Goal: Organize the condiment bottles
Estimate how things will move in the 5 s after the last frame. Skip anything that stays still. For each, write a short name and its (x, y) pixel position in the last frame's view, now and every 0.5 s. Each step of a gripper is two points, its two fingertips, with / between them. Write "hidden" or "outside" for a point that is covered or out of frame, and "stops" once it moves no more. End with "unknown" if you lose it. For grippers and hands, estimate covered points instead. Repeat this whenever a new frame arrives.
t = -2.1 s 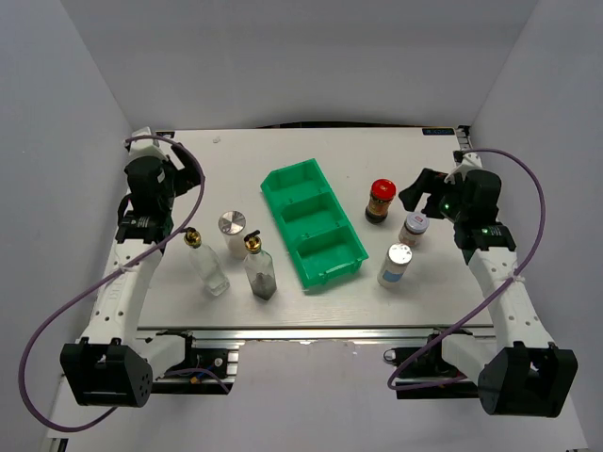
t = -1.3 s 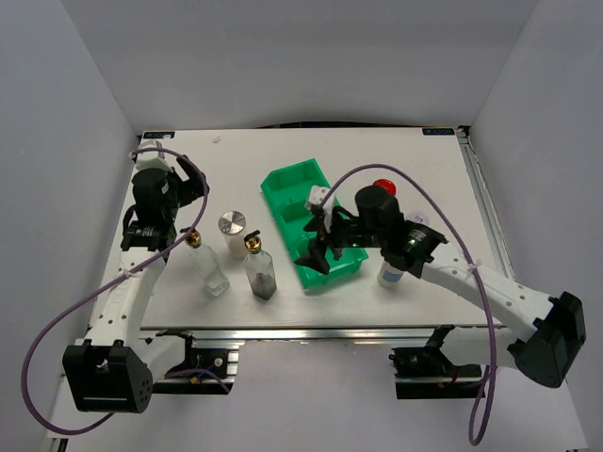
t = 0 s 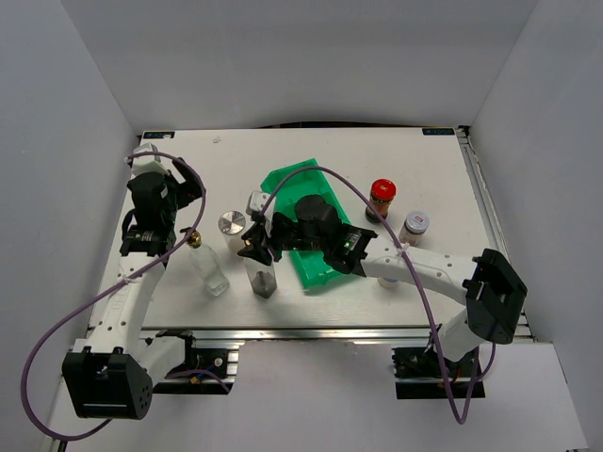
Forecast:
glass bottle with dark contents: (259, 267) (264, 260) (281, 208) (293, 159) (298, 161) (305, 162) stops
robot's left gripper: (167, 188)/(196, 176) (165, 189)/(195, 176) (164, 189)/(193, 176) (162, 191)/(191, 177) (161, 194)/(190, 179) (160, 194)/(189, 180) (159, 195)/(188, 180) (159, 197)/(188, 182) (140, 168)/(169, 148) (153, 169)/(181, 149) (165, 209)/(197, 198)
robot's right gripper: (237, 252)/(240, 238) (241, 241)/(246, 228) (266, 177)/(275, 167) (277, 119)/(286, 112) (286, 119)/(296, 113) (292, 128)/(301, 122) (293, 135)/(305, 128) (289, 134)/(313, 119) (287, 104)/(313, 87) (324, 174)/(349, 153) (339, 202)/(362, 181)

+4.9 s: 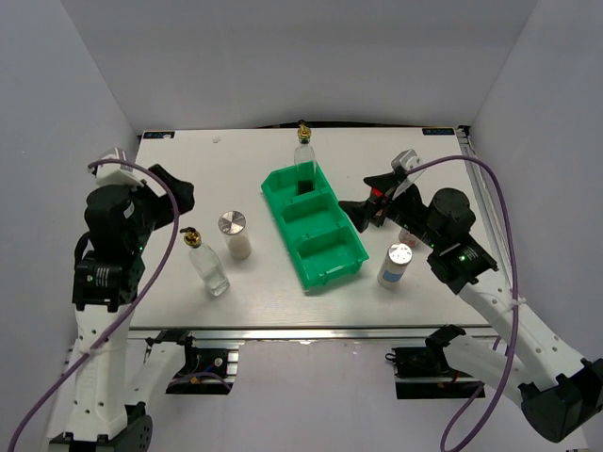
clear glass bottle with gold spout: (206, 265) (206, 265) (206, 265) (206, 265) (203, 265) (205, 264) (189, 246) (180, 212) (198, 168) (241, 156) (259, 157)
robot's left gripper: (160, 198)/(191, 184) (172, 229)/(204, 221) (175, 239)/(207, 232) (180, 237)/(210, 231) (189, 236)/(208, 233) (186, 232)/(199, 228) (168, 214)/(182, 209) (149, 183)/(164, 177) (167, 125)/(180, 118) (220, 121)/(233, 115) (237, 126)/(249, 119)
robot's right gripper: (339, 201)/(363, 179) (338, 209)/(360, 188) (337, 213)/(360, 191) (338, 214)/(359, 191) (337, 215)/(359, 191) (338, 216)/(359, 192) (338, 215)/(360, 191) (338, 211)/(362, 189) (368, 194)/(400, 185) (388, 188)/(422, 188) (391, 187)/(425, 188)

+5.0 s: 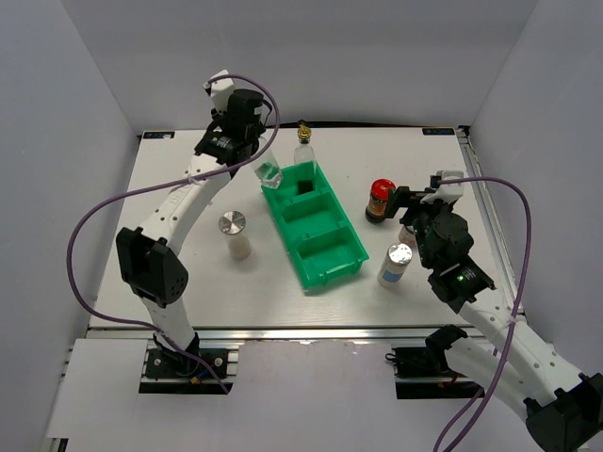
clear glass bottle with gold spout: (261, 157) (271, 162) (278, 169) (282, 172) stops
robot's left gripper: (239, 127)/(251, 120) (249, 133)/(261, 127) (254, 145)/(264, 138) (260, 148)/(271, 142) (260, 145)/(281, 132) (261, 141)/(282, 128) (257, 120)/(285, 104) (225, 113)/(259, 96) (170, 203)/(197, 183) (171, 218)/(197, 198) (164, 219)/(189, 197)
robot's right gripper: (391, 187)/(425, 187) (392, 187)/(426, 188) (393, 186)/(427, 188) (392, 187)/(426, 188) (393, 187)/(427, 188) (392, 187)/(426, 188) (385, 190)/(419, 188) (351, 212)/(377, 195) (362, 193)/(393, 187) (365, 186)/(394, 183) (371, 192)/(394, 191)

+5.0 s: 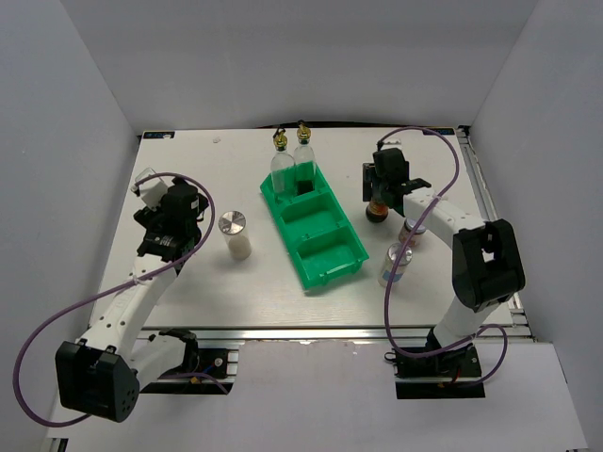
red-lidded sauce jar: (380, 201) (377, 195) (327, 202) (325, 201) (323, 199) (324, 207) stops
robot's right gripper: (371, 192)/(395, 191) (367, 188)/(391, 184) (317, 197)/(339, 185) (306, 191)/(328, 181) (308, 193)/(330, 183) (310, 199)/(335, 191) (314, 184)/(343, 176) (403, 176)/(436, 182) (406, 213)/(436, 220) (406, 225)/(426, 231) (407, 223)/(429, 228)

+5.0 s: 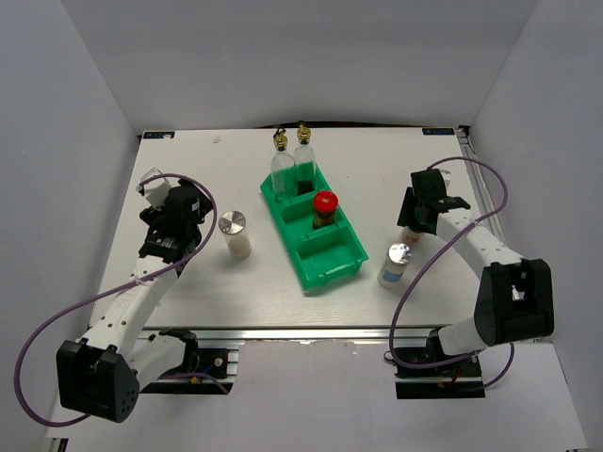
small white-lidded jar: (415, 227) (405, 204) (323, 208) (292, 213) (295, 218) (297, 222) stops
robot's left gripper: (172, 217)/(197, 197) (172, 217)/(197, 197) (170, 216)/(195, 195) (170, 217)/(195, 196) (170, 217)/(195, 196) (169, 216)/(194, 195) (172, 214)/(198, 194) (201, 204)/(227, 190) (218, 219)/(246, 208) (219, 218)/(248, 207) (210, 213)/(240, 202)
robot's right gripper: (407, 223)/(429, 228) (398, 207)/(422, 209) (303, 199)/(323, 187) (284, 216)/(303, 203) (288, 222)/(307, 210) (288, 225)/(307, 214) (284, 220)/(306, 206) (281, 197)/(308, 180) (340, 211)/(372, 200) (355, 205)/(389, 199) (359, 204)/(392, 198)

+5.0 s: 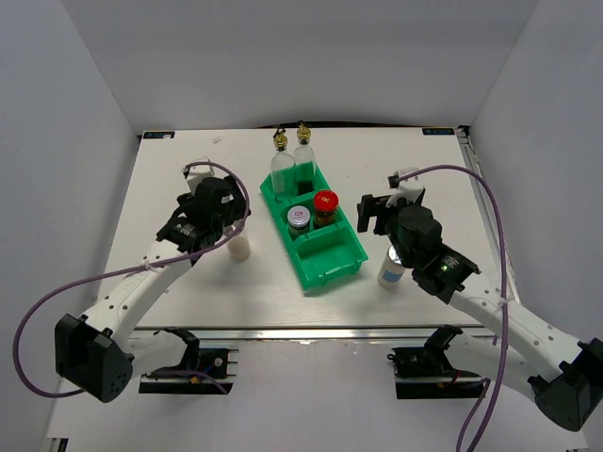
plain shaker with steel lid: (236, 235) (236, 235) (236, 235) (244, 236) (281, 215) (319, 230) (334, 241) (337, 243) stops
robot's left gripper: (210, 214)/(240, 202) (217, 221)/(247, 212) (220, 229)/(245, 222) (227, 230)/(252, 224) (263, 199)/(289, 198) (321, 219)/(346, 229) (326, 225)/(350, 236) (333, 228)/(356, 239) (333, 224)/(361, 237) (329, 209)/(358, 222) (236, 176)/(268, 171)
robot's right gripper: (359, 204)/(392, 198) (360, 205)/(393, 199) (361, 204)/(394, 199) (376, 202)/(410, 202) (403, 202)/(436, 210) (409, 201)/(441, 210) (404, 204)/(437, 212) (403, 205)/(435, 212) (400, 205)/(433, 212) (393, 212)/(425, 215) (382, 238)/(414, 238)

